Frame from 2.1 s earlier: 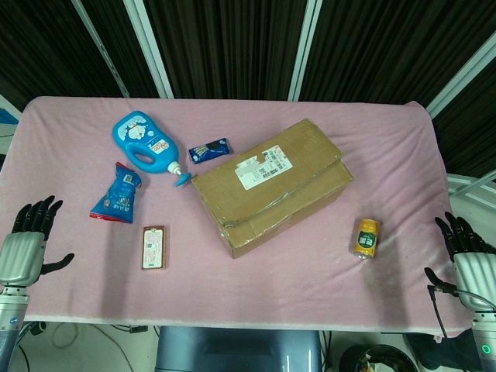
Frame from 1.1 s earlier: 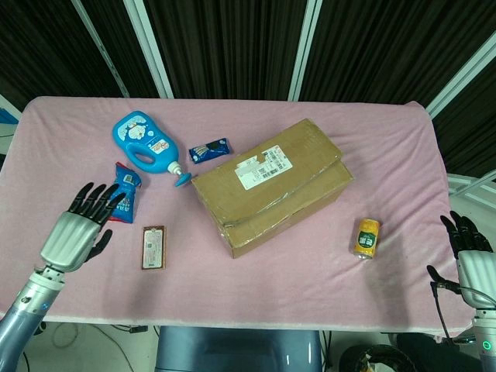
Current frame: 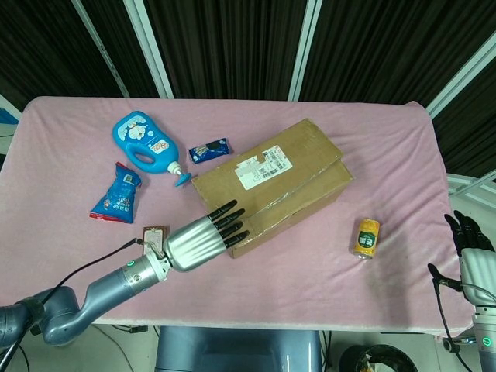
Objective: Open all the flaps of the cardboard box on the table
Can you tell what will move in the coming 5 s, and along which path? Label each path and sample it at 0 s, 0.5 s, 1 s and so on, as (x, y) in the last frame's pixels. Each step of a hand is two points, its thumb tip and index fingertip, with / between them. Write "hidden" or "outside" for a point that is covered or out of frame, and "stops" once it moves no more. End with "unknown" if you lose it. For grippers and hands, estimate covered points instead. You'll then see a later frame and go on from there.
left hand: (215, 243)/(249, 232) (222, 236)/(249, 239) (220, 224)/(248, 224) (214, 205)/(240, 194) (185, 179)/(206, 160) (140, 182)/(157, 146) (102, 207)/(105, 158) (71, 243)/(53, 194) (70, 241)/(52, 192) stops
right hand: (429, 265)/(445, 215) (429, 265)/(445, 215) (430, 264)/(445, 215) (429, 264)/(445, 215) (430, 265)/(446, 216) (430, 266)/(446, 216) (423, 255)/(435, 207) (384, 208)/(375, 167) (291, 186)/(275, 162) (261, 172)/(243, 156) (258, 165)/(240, 153)

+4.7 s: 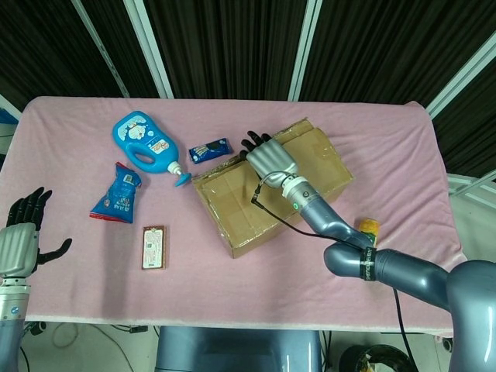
left hand: (71, 239)/(51, 191) (70, 238)/(49, 190) (71, 238)/(50, 190) (72, 239)/(52, 191) (73, 240)/(53, 191) (73, 240)/(53, 191) (71, 240)/(52, 191) (71, 240)/(52, 191) (76, 242)/(61, 193) (94, 229)/(90, 182) (148, 199)/(162, 163)
right hand: (257, 167)/(240, 154) (258, 164)/(240, 151) (268, 162)/(252, 147) (285, 162)/(272, 148) (298, 165)/(286, 153) (308, 170)/(295, 155) (325, 181)/(310, 164) (343, 198)/(329, 181) (372, 209)/(356, 181) (402, 217)/(389, 177) (424, 222)/(423, 177)

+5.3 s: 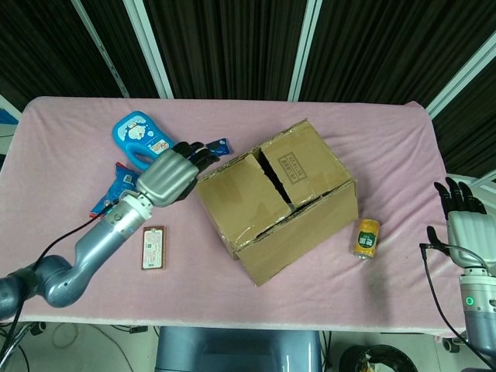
cardboard box: (276, 195) (276, 195) (276, 195) (276, 195) (275, 196) (275, 195) (274, 195) (274, 195) (268, 198) stops
left hand: (194, 184)/(219, 159) (241, 183)/(264, 167) (270, 190)/(289, 179) (273, 194)/(291, 181) (271, 191)/(283, 185) (268, 188)/(279, 181) (258, 194)/(269, 184) (236, 198)/(250, 190) (203, 207)/(215, 191) (164, 205)/(173, 174) (123, 195)/(129, 139)
right hand: (429, 227)/(435, 183) (425, 231)/(433, 189) (420, 232)/(429, 192) (422, 232)/(432, 191) (422, 232)/(432, 192) (422, 232)/(430, 193) (421, 232)/(429, 193) (419, 233)/(427, 194) (416, 234)/(425, 195) (415, 230)/(421, 190) (413, 224)/(415, 183)

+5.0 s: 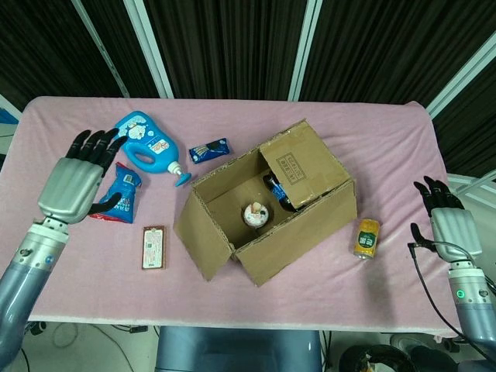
cardboard box: (270, 198) (270, 198) (270, 198) (270, 198) (271, 199) (272, 201) (277, 197) (279, 195) (278, 195) (280, 192) (286, 187)
left hand: (120, 195)/(126, 137) (80, 228)/(72, 177) (69, 235)/(57, 186) (68, 235)/(55, 186) (68, 234)/(54, 186) (69, 234)/(54, 186) (70, 235)/(55, 187) stops
right hand: (413, 224)/(415, 182) (371, 201)/(353, 155) (298, 205)/(278, 176) (265, 216)/(249, 199) (267, 219)/(251, 206) (273, 218)/(260, 208) (278, 207)/(266, 197) (289, 195)/(278, 181) (303, 184)/(292, 166) (315, 172)/(304, 153) (342, 160)/(336, 135)

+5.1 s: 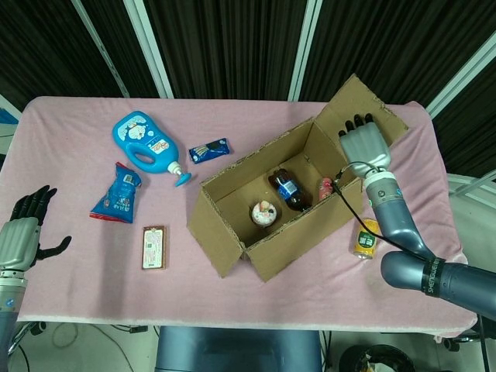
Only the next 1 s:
cardboard box: (287, 187) (278, 195) (278, 195)
right hand: (346, 159)/(340, 133) (372, 164)/(369, 138) (406, 208)/(406, 156)

